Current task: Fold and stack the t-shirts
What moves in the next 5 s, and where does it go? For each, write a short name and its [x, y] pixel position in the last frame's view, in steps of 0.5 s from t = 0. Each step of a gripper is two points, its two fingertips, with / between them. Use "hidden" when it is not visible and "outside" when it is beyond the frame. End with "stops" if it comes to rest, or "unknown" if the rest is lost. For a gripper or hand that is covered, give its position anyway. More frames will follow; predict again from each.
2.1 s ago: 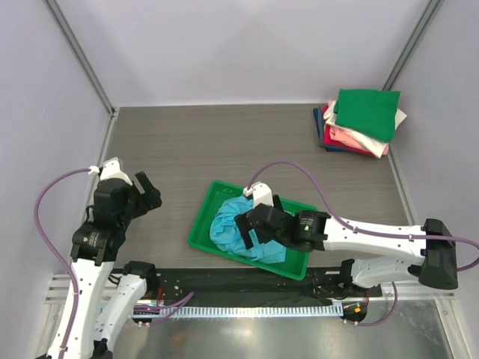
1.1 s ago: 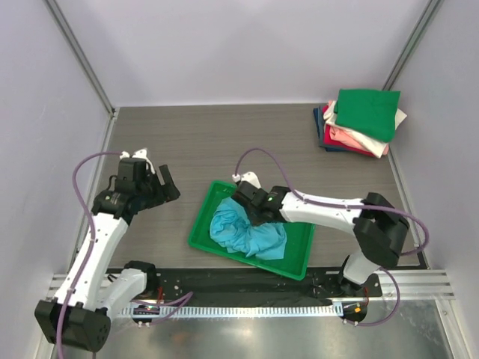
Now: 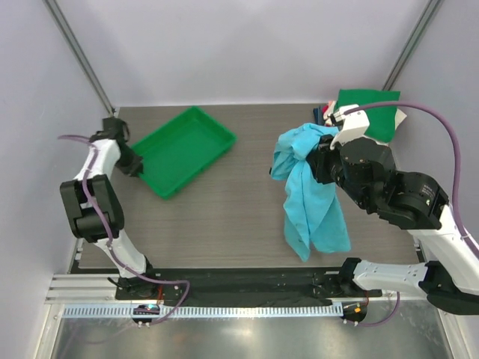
light blue t-shirt: [309, 189] [285, 191] [261, 191] [245, 182] [268, 207] [268, 206] [269, 206] [265, 205] [258, 202] [254, 200] [254, 200]
green plastic tray: [182, 152] [137, 139] [132, 132] stops
robot's left gripper: [141, 174]/[142, 173] [119, 169]/[119, 167] [114, 167]/[110, 148] [90, 159]/[94, 135] [146, 194]/[162, 178] [176, 228]/[193, 219] [190, 232]/[200, 227] [188, 201]/[188, 201] [137, 184]/[137, 184] [148, 203]/[148, 203] [149, 198]/[149, 198]
robot's right gripper: [309, 155]/[312, 154] [286, 174]/[289, 173] [264, 177]/[267, 176] [243, 142]/[247, 142] [297, 206]/[322, 215] [282, 183]/[309, 188] [303, 185]/[326, 195] [308, 203]/[324, 212] [314, 200]/[324, 209] [291, 179]/[308, 186] [251, 162]/[265, 162]

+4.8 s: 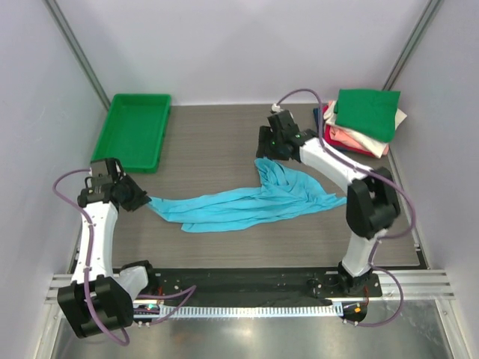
light blue t-shirt: [254, 200] [254, 200] [252, 200] [243, 180] [236, 194] [234, 199] [234, 199] [234, 199] [233, 194] [221, 175] [240, 190]
robot's left gripper: [149, 199]/[149, 199] [149, 197]/[149, 197] [145, 196]/[145, 196] [126, 188]/[126, 188] [127, 198]/[127, 198] [131, 198]/[131, 198] [132, 198]/[132, 198] [132, 198]/[132, 198] [122, 177]/[122, 177] [84, 134]/[84, 134] [69, 97]/[69, 97]
robot's right gripper: [257, 156]/[272, 157] [250, 175]/[262, 174] [265, 178]/[265, 178] [312, 129]/[312, 129] [298, 204]/[319, 208] [257, 159]/[276, 160] [249, 164]/[264, 162] [253, 166]/[253, 166] [259, 133]/[259, 133] [339, 134]/[339, 134] [362, 78]/[362, 78]

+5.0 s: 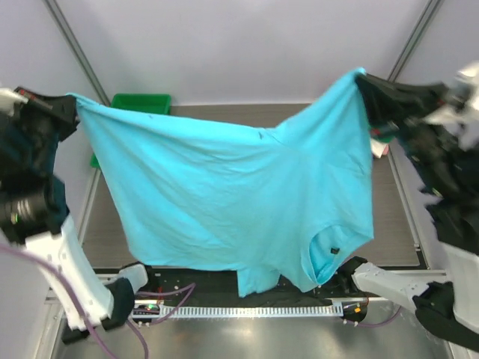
light blue t-shirt: [241, 191] [220, 193] [222, 193] [222, 193] [222, 193] [232, 190] [238, 187] [239, 187] [239, 187] [242, 183] [241, 183]
robot's left gripper: [73, 95]/[73, 95] [129, 173]/[144, 157] [145, 183]/[162, 170] [166, 213]/[183, 203] [164, 219]/[181, 209] [165, 220]/[179, 212] [160, 198]/[174, 191] [160, 211]/[176, 202] [164, 230]/[180, 221] [162, 217]/[175, 208] [161, 207]/[177, 197]
robot's right gripper: [352, 71]/[352, 71] [279, 123]/[300, 120] [258, 142]/[279, 142] [274, 192]/[295, 198] [281, 216]/[285, 218] [312, 208]/[312, 208] [330, 191]/[332, 193] [306, 197]/[323, 209] [303, 214]/[307, 217] [331, 207]/[331, 207] [316, 200]/[329, 211]

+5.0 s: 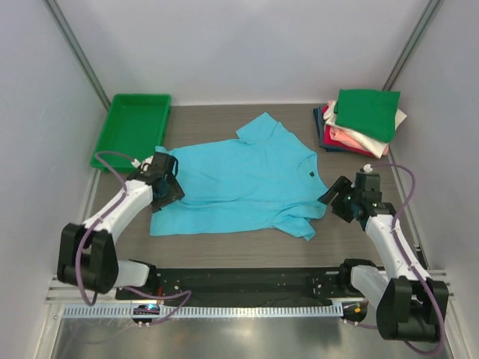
light blue t-shirt: [241, 183] [241, 183] [241, 183] [241, 183] [241, 182] [242, 179] [243, 181] [243, 193] [242, 187] stops
robot's left gripper: [161, 208]/[177, 198] [156, 221]/[172, 209] [158, 235]/[173, 223] [157, 241]/[170, 230] [166, 228]/[167, 228] [166, 222]/[166, 222] [164, 222]/[164, 222] [156, 235]/[156, 235] [157, 215]/[157, 215] [151, 204]/[167, 196] [149, 219]/[162, 205]
robot's right gripper: [319, 199]/[332, 210] [301, 225]/[313, 235] [302, 226]/[308, 231] [307, 220]/[307, 220] [311, 216]/[311, 217] [318, 210]/[318, 210] [323, 219]/[323, 219] [320, 230]/[320, 231] [310, 199]/[311, 199] [290, 167]/[307, 175] [308, 190]/[325, 201]

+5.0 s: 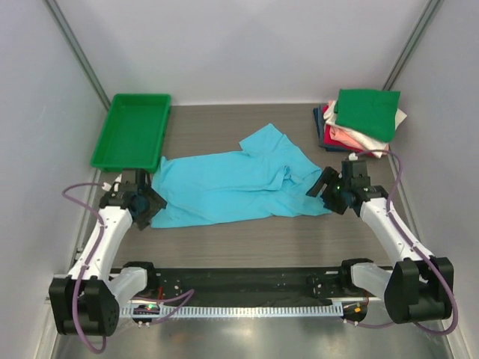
light blue t-shirt: [242, 185] [242, 185] [242, 184] [245, 177] [247, 186] [247, 200] stops
robot's left gripper: [150, 222]/[163, 207] [152, 237]/[163, 220] [157, 218]/[157, 218] [157, 170]/[157, 170] [161, 228]/[161, 228] [160, 242]/[169, 223] [137, 211]/[156, 190] [136, 210]/[157, 193] [131, 210]/[150, 192] [136, 209]/[151, 194] [148, 194]/[164, 183]
robot's right gripper: [308, 194]/[324, 205] [312, 205]/[325, 218] [321, 209]/[321, 209] [335, 151]/[335, 151] [331, 212]/[332, 212] [332, 220]/[338, 231] [315, 192]/[330, 207] [273, 124]/[291, 128] [274, 140]/[283, 141] [281, 145]/[281, 145] [292, 140]/[292, 140]

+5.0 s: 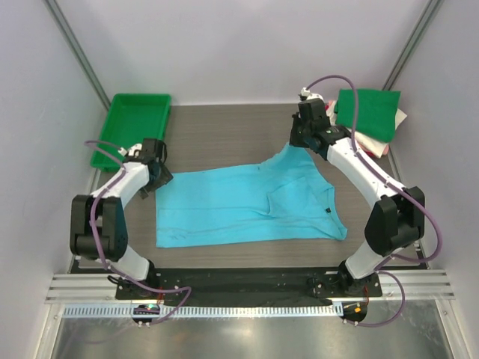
light blue t-shirt: [250, 203] [250, 204] [250, 203] [250, 204] [249, 210] [250, 216] [249, 217] [246, 212] [247, 194] [239, 194] [238, 191]
robot's left gripper: [148, 194]/[164, 183] [153, 183]/[167, 175] [163, 174]/[164, 173] [165, 175]/[165, 175] [159, 185]/[159, 185] [149, 208]/[162, 199] [153, 205]/[167, 194] [177, 218]/[188, 211] [213, 229]/[224, 223] [230, 264]/[243, 260] [211, 247]/[227, 243]
robot's right gripper: [292, 140]/[292, 140] [292, 147]/[292, 147] [300, 146]/[300, 146] [305, 152]/[305, 152] [313, 178]/[313, 178] [321, 201]/[328, 204] [300, 198]/[321, 211] [286, 190]/[308, 202] [258, 145]/[277, 153] [231, 125]/[247, 132] [227, 119]/[245, 122]

